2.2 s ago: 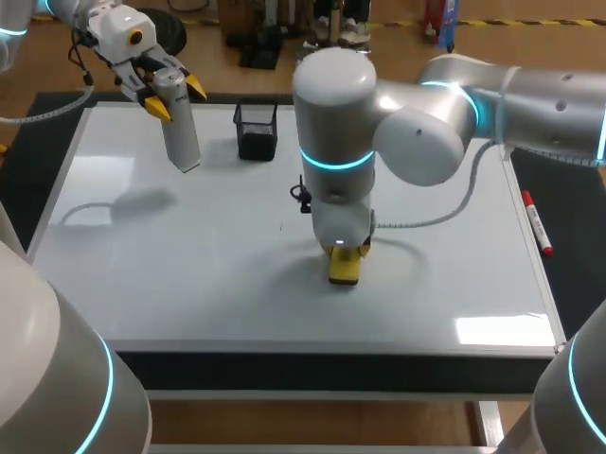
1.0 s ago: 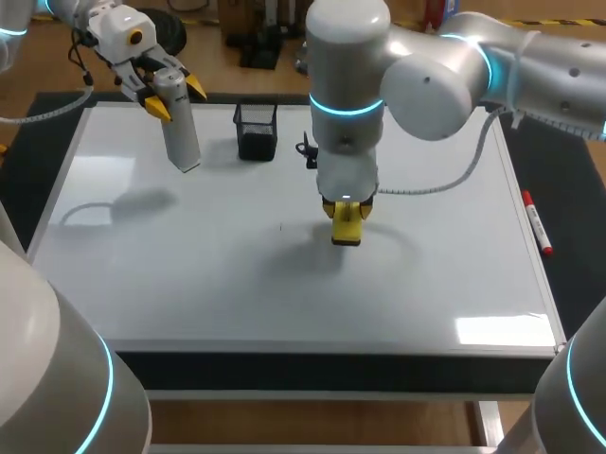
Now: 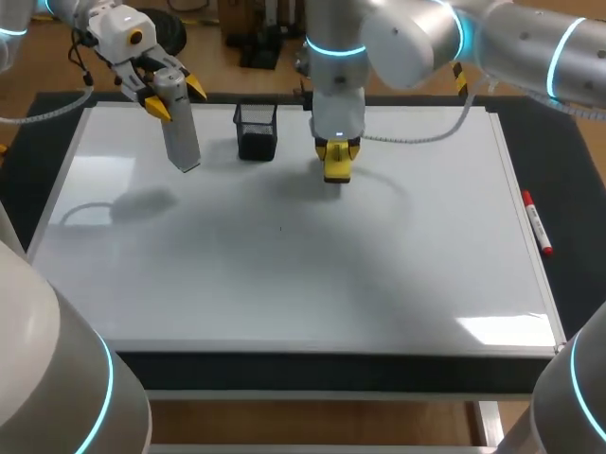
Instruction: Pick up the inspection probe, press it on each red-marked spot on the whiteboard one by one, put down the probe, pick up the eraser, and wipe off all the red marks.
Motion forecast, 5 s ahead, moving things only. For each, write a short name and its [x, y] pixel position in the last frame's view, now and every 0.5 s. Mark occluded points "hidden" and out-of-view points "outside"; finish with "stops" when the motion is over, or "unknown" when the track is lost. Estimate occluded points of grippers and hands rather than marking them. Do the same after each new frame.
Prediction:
yellow whiteboard eraser: [337, 159] [331, 152] stops
gray inspection probe: [177, 119] [177, 119] [177, 119] [177, 119] [177, 119] [177, 119] [177, 119] [177, 119] [177, 119] [184, 109] [192, 96]
robot's left gripper: [186, 103] [186, 103] [186, 103] [186, 103] [186, 103] [186, 103] [186, 103] [186, 103] [186, 103] [187, 104] [203, 76]
robot's right gripper: [338, 156] [332, 144] [326, 146] [325, 146] [329, 143] [339, 132] [356, 112] [367, 99] [375, 98] stops

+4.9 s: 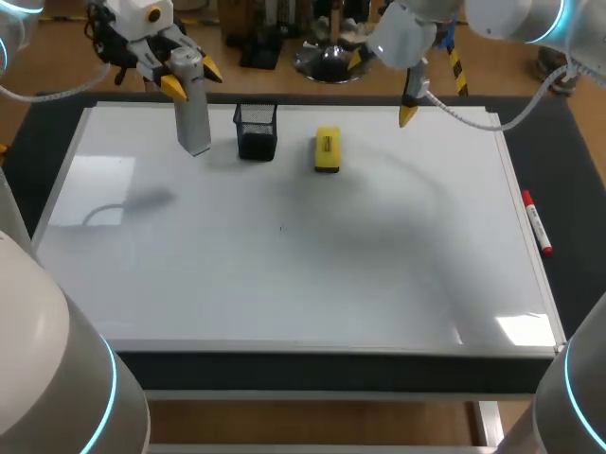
gray inspection probe: [190, 100] [199, 79] [211, 57] [228, 52] [240, 53] [242, 56] [243, 58] [244, 60] [247, 64] stops
robot's left gripper: [202, 83] [208, 55] [225, 32] [241, 26] [257, 31] [255, 31] [257, 31] [255, 33] [261, 36] stops

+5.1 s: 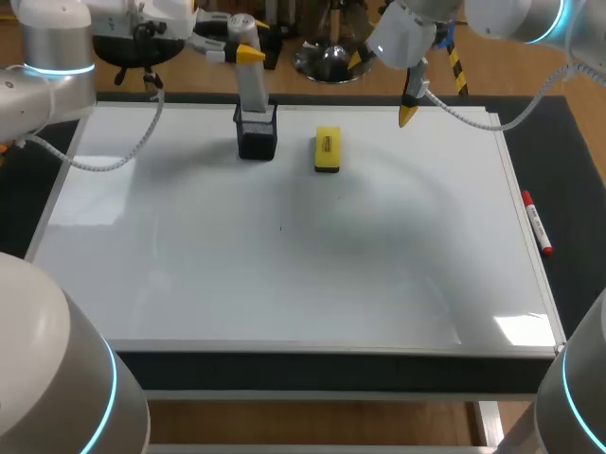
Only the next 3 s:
gray inspection probe: [249, 68] [249, 71] [249, 76] [250, 82] [251, 92] [251, 100] [252, 104]
robot's left gripper: [261, 39] [260, 43] [260, 47] [262, 55] [263, 65] [264, 72] [267, 79]

